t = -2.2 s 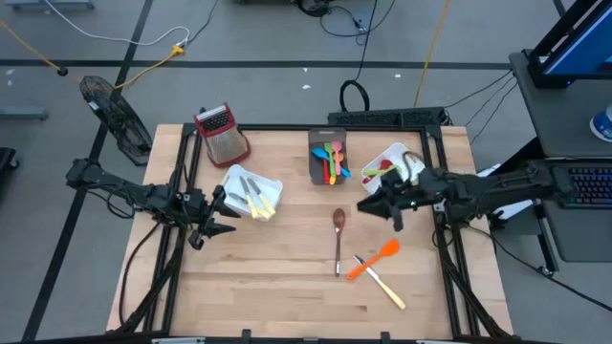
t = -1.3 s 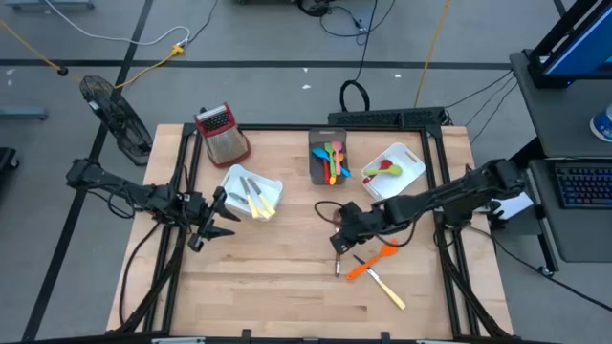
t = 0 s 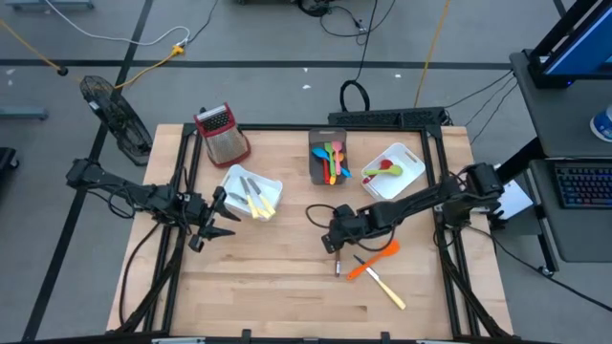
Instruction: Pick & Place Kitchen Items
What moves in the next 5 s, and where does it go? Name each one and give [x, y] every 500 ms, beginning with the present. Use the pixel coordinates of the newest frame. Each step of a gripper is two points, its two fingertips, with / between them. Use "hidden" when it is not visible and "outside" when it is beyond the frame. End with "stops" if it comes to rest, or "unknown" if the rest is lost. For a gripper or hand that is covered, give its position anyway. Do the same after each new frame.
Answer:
brown wooden spoon: [338, 242] [338, 242] [338, 242] [339, 242] [322, 234] [335, 212] [357, 188] [376, 183] [384, 180] [386, 177] [385, 175]
robot's right gripper: [330, 242]/[341, 237] [332, 239]/[344, 236] [344, 236]/[352, 234] [344, 236]/[345, 236] [323, 229]/[324, 229] [307, 203]/[308, 202] [355, 171]/[357, 171] [378, 181]/[379, 182] [391, 174]/[391, 175] [389, 170]/[388, 173] [390, 166]/[388, 171]

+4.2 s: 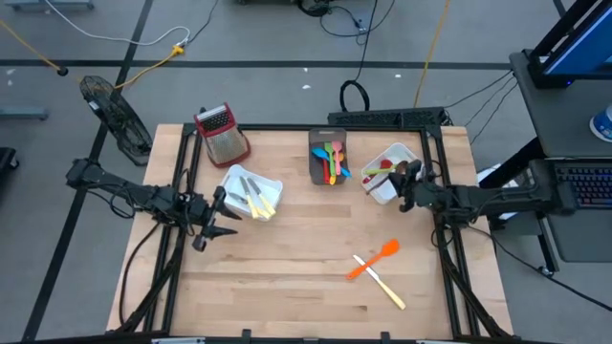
robot's left gripper: [243, 221]/[238, 233] [244, 213]/[241, 225] [244, 213]/[241, 225] [244, 213]/[241, 225] [244, 215]/[240, 224] [240, 200]/[235, 205] [257, 207]/[257, 213] [302, 231]/[306, 241] [335, 243]/[342, 254] [360, 263]/[367, 273] [368, 262]/[375, 271]
robot's right gripper: [390, 174]/[389, 176] [390, 169]/[389, 173] [390, 162]/[387, 167] [382, 166]/[380, 168] [381, 176]/[380, 176] [377, 184]/[376, 183] [375, 206]/[374, 205] [380, 210]/[379, 209] [403, 211]/[400, 208] [403, 217]/[401, 215] [394, 217]/[393, 215]

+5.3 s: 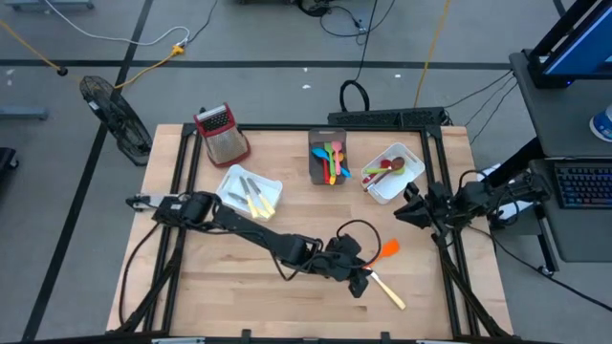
robot's left gripper: [367, 262]/[374, 271] [365, 265]/[371, 275] [360, 273]/[365, 284] [360, 268]/[364, 279] [365, 258]/[370, 269] [361, 265]/[365, 276] [358, 265]/[362, 277] [357, 264]/[361, 275] [351, 261]/[354, 272] [351, 269]/[352, 271] [355, 265]/[356, 267]

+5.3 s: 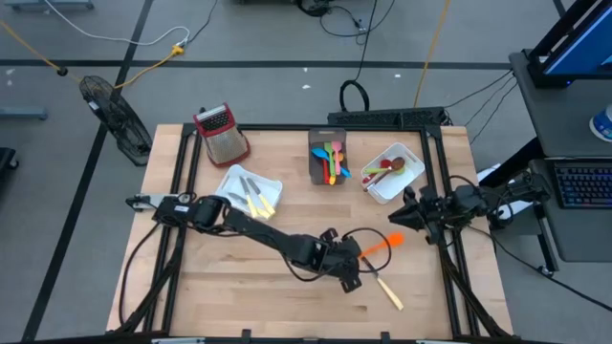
orange spatula: [378, 247] [374, 216] [369, 184] [339, 164] [328, 153] [327, 156] [326, 159] stops
robot's left gripper: [356, 256]/[358, 259] [355, 232]/[357, 235] [353, 205]/[356, 207] [327, 177]/[330, 178] [321, 164]/[324, 164] [320, 167]/[323, 167] [322, 169]/[325, 169] [320, 171]/[332, 171] [320, 159]/[334, 161] [314, 178]/[327, 187] [291, 197]/[304, 209]
robot's right gripper: [390, 220]/[389, 218] [410, 193]/[409, 190] [408, 194]/[407, 192] [405, 196]/[404, 194] [400, 200]/[399, 197] [398, 201]/[397, 199] [397, 202]/[396, 200] [397, 203]/[396, 200] [403, 210]/[401, 208] [404, 223]/[402, 221] [378, 261]/[376, 257]

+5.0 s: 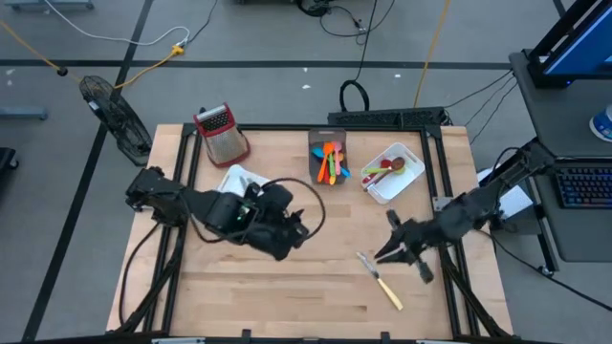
robot's left gripper: [291, 197]/[304, 209] [280, 206]/[293, 219] [282, 218]/[293, 232] [283, 218]/[291, 233] [268, 209]/[275, 223] stops
robot's right gripper: [378, 261]/[376, 257] [382, 293]/[381, 290] [388, 299]/[388, 296] [391, 297]/[393, 286] [386, 294]/[391, 284] [382, 287]/[388, 278] [388, 289]/[395, 280] [385, 282]/[392, 273] [379, 292]/[387, 284] [388, 282]/[397, 275] [396, 271]/[400, 269]

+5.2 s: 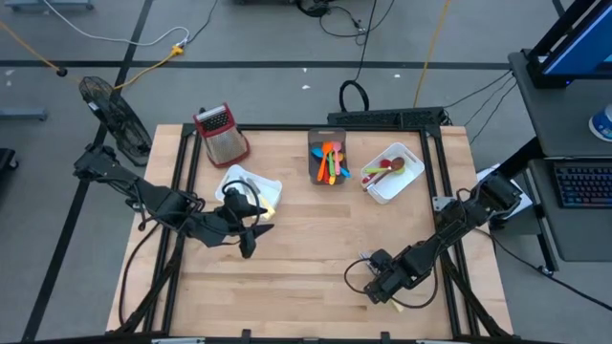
knife with cream handle: [381, 282] [382, 276] [375, 262] [362, 246] [348, 241] [334, 236] [327, 231] [325, 225] [322, 215] [322, 214] [296, 246]
robot's left gripper: [269, 210]/[275, 225] [270, 215]/[275, 229] [273, 219]/[277, 234] [285, 224]/[288, 241] [305, 242]/[307, 256] [322, 229]/[325, 239] [325, 226]/[328, 236] [327, 215]/[330, 224] [328, 212]/[331, 221] [329, 211]/[331, 217] [331, 209]/[332, 211]
robot's right gripper: [397, 271]/[399, 270] [393, 265]/[395, 264] [381, 258]/[382, 257] [362, 250]/[363, 249] [335, 246]/[335, 245] [330, 240]/[330, 238] [327, 235]/[327, 234] [325, 231]/[325, 230] [323, 219]/[323, 218] stops

